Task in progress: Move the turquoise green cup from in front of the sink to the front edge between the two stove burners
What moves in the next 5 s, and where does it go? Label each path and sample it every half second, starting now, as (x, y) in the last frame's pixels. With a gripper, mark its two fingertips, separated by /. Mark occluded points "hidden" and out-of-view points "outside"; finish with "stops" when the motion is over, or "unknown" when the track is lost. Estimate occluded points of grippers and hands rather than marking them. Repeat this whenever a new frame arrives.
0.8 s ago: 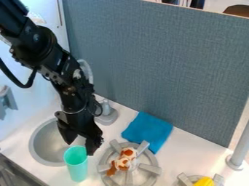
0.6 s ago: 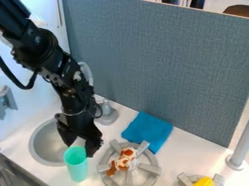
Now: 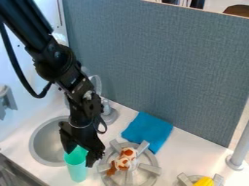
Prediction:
turquoise green cup: (77, 163) (77, 164) (77, 164) (77, 164) (79, 157) (92, 162) (115, 178) (138, 185) (148, 185) (156, 185) (153, 185)
black robot gripper: (68, 153)/(88, 167) (66, 159)/(84, 172) (70, 161)/(83, 171) (74, 163)/(83, 171) (79, 156)/(85, 161) (94, 165)/(104, 170) (108, 178)/(122, 183) outside outside outside (141, 176)/(153, 185)

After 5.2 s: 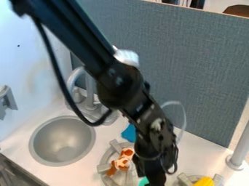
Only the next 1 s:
black robot gripper: (141, 176)/(153, 185) (129, 145)/(141, 172) (127, 131)/(143, 151)

